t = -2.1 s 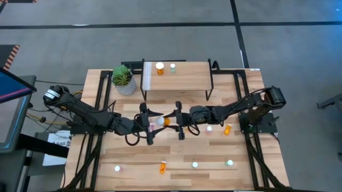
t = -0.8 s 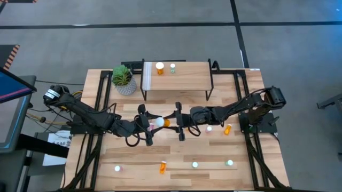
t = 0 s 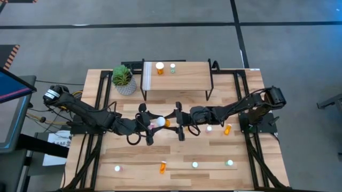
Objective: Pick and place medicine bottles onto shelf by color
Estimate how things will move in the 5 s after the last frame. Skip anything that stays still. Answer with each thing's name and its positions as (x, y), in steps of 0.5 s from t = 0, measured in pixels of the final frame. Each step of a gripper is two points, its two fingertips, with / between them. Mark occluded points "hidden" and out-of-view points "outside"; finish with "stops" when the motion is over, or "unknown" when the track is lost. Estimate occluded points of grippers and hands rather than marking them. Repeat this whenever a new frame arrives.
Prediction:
large orange pill bottle: (163, 122) (163, 122) (160, 113) (159, 87) (162, 80) (161, 78) stops
robot's left gripper: (163, 118)/(165, 125) (163, 118)/(165, 126) (160, 108)/(163, 115) (158, 82)/(161, 87) (162, 76)/(166, 82) (159, 75)/(163, 79) (157, 74)/(162, 79) (158, 75)/(162, 80) (159, 75)/(163, 80) (158, 73)/(164, 80) (156, 67)/(162, 74)
robot's right gripper: (163, 127)/(163, 118) (165, 129)/(165, 117) (177, 126)/(179, 115) (178, 127)/(180, 116) (178, 126)/(179, 115) (177, 128)/(179, 116) (177, 127)/(179, 116) (176, 126)/(177, 114) (176, 126)/(177, 114) (176, 125)/(177, 114) (179, 123)/(182, 112)

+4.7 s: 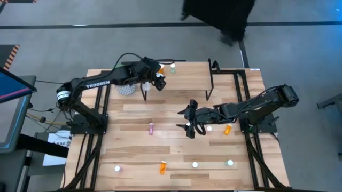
robot's left gripper: (159, 71)/(164, 77) (148, 76)/(154, 83) (147, 110)/(148, 116) (151, 108)/(152, 114) (150, 108)/(150, 115) (145, 122)/(144, 129) stops
robot's right gripper: (176, 125)/(178, 114) (186, 124)/(189, 112) (197, 133)/(199, 121) (194, 148)/(195, 136) (191, 160)/(191, 147) (192, 174)/(194, 162) (197, 160)/(201, 149) (195, 167)/(198, 155) (195, 169)/(197, 158) (195, 169)/(196, 159) (194, 169)/(195, 160)

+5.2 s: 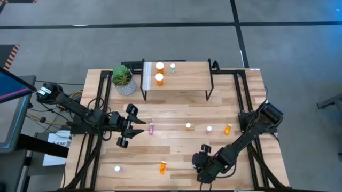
small green pill bottle: (194, 165) (194, 164) (182, 132) (175, 99) (172, 76) (173, 74) (172, 73) (172, 74) stops
robot's left gripper: (146, 123)/(144, 130) (145, 125)/(143, 132) (140, 115)/(139, 121) (141, 112)/(141, 118) stops
robot's right gripper: (194, 168)/(195, 161) (193, 166)/(194, 161) (179, 135)/(180, 129) (172, 85)/(174, 81) (169, 80)/(171, 76) (171, 75)/(174, 71) (170, 76)/(172, 73) (170, 78)/(172, 74) (170, 78)/(172, 74) (170, 79)/(174, 73) (183, 87)/(186, 80)

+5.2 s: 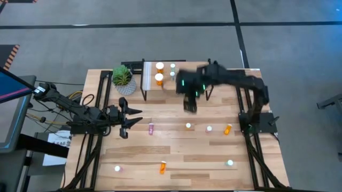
small green pill bottle: (229, 163) (229, 163) (229, 163) hidden (229, 163) (229, 163) (229, 163) (227, 161) (201, 137) (182, 97) (178, 78)
robot's right gripper: (184, 106)/(186, 98) (213, 142)/(217, 133) (233, 168)/(238, 161) (228, 167)/(233, 160) (232, 161)/(237, 155) (228, 164)/(232, 157) (229, 165)/(233, 159) (229, 163)/(231, 159) (203, 144)/(205, 139) (180, 95)/(182, 90) (175, 77)/(178, 73)

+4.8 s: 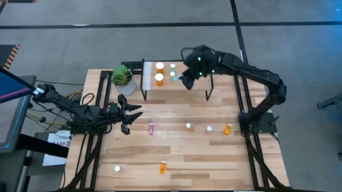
robot's right gripper: (178, 79)/(181, 76) (174, 81)/(176, 77) (173, 85)/(175, 81) (171, 84)/(174, 80) (171, 83)/(173, 79) (171, 83)/(173, 79) (172, 84)/(174, 79) (172, 82)/(174, 79) (170, 81)/(172, 77) stops

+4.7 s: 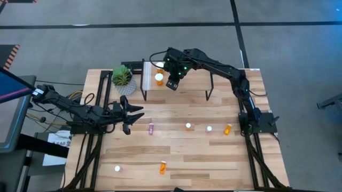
robot's right gripper: (170, 83)/(172, 79) (169, 83)/(172, 79) (175, 84)/(178, 79) (185, 99)/(187, 92) (197, 119)/(199, 112) (205, 127)/(206, 122) (193, 132)/(194, 125) (188, 130)/(190, 122) (187, 127)/(190, 120) (188, 126)/(190, 121) (187, 122)/(188, 118)

